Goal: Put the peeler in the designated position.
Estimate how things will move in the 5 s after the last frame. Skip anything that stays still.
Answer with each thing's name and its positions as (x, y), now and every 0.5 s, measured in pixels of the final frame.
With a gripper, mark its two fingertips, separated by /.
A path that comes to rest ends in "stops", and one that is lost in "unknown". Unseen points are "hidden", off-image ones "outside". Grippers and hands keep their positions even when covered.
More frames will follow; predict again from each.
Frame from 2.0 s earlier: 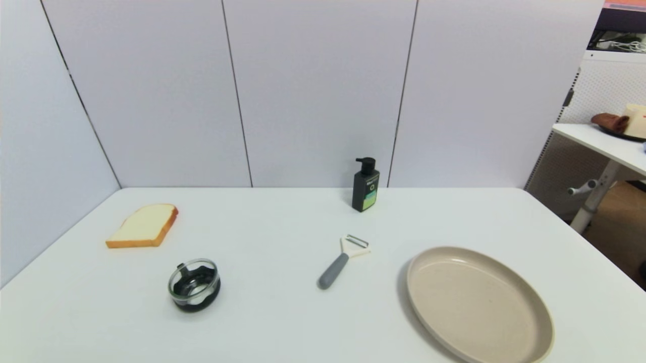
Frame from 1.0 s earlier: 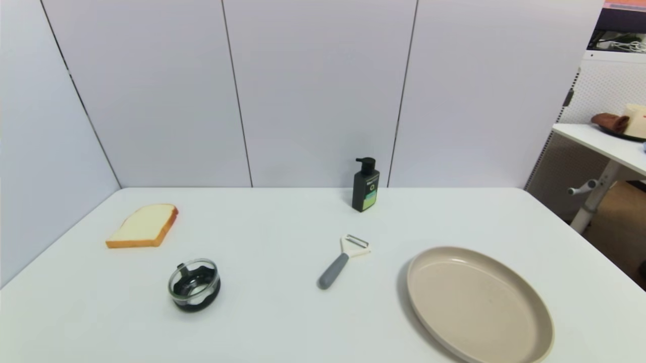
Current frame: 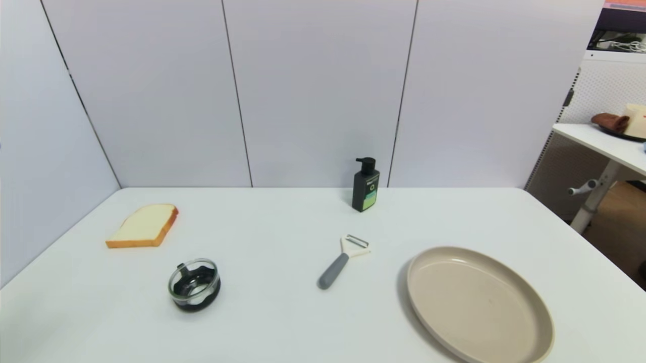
peeler with gray handle: (343, 261) (343, 261) (343, 261) (343, 261) (343, 261) (343, 261) (343, 261) (343, 261) (343, 259) (343, 244) (211, 172)
robot's left gripper: outside (197, 72)/(251, 120) (296, 151)/(340, 186) (311, 207)/(352, 234) (317, 238)/(362, 265) (325, 250)/(369, 279) (324, 253)/(368, 281) (324, 257)/(365, 285) (338, 266)/(351, 275) (341, 258)/(348, 263) (246, 176)/(255, 179)

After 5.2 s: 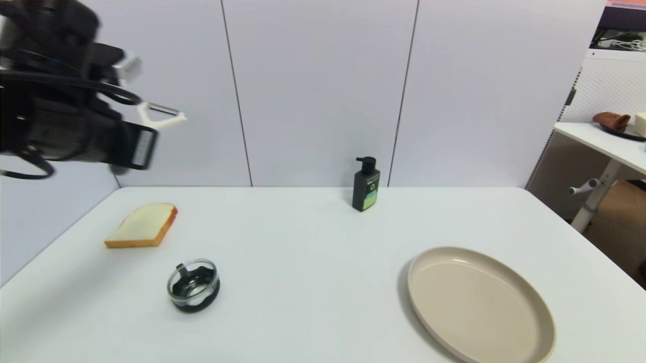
peeler with gray handle: (144, 137) (108, 167) (73, 197) (89, 225) (104, 254) (116, 273) (121, 270) stops
robot's left gripper: (133, 143)/(144, 146) outside (42, 195)/(40, 205) (92, 255)/(87, 264) (104, 270)/(100, 279) (106, 266)/(102, 275) (111, 255)/(99, 279) (112, 229)/(95, 273) (90, 144)/(109, 188) (41, 173)/(108, 190) (12, 272)/(87, 291)

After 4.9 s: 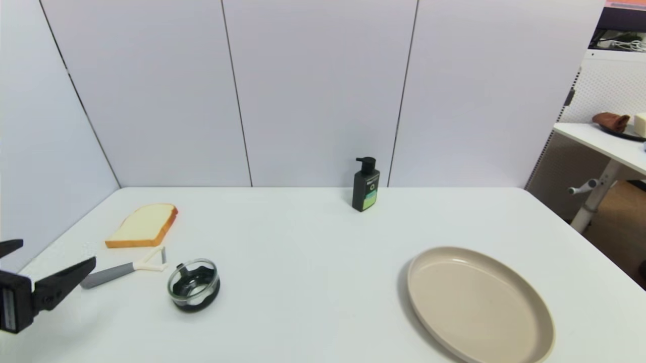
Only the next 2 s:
robot's left gripper: (15, 245)/(90, 263) (2, 332)/(75, 357) outside outside outside

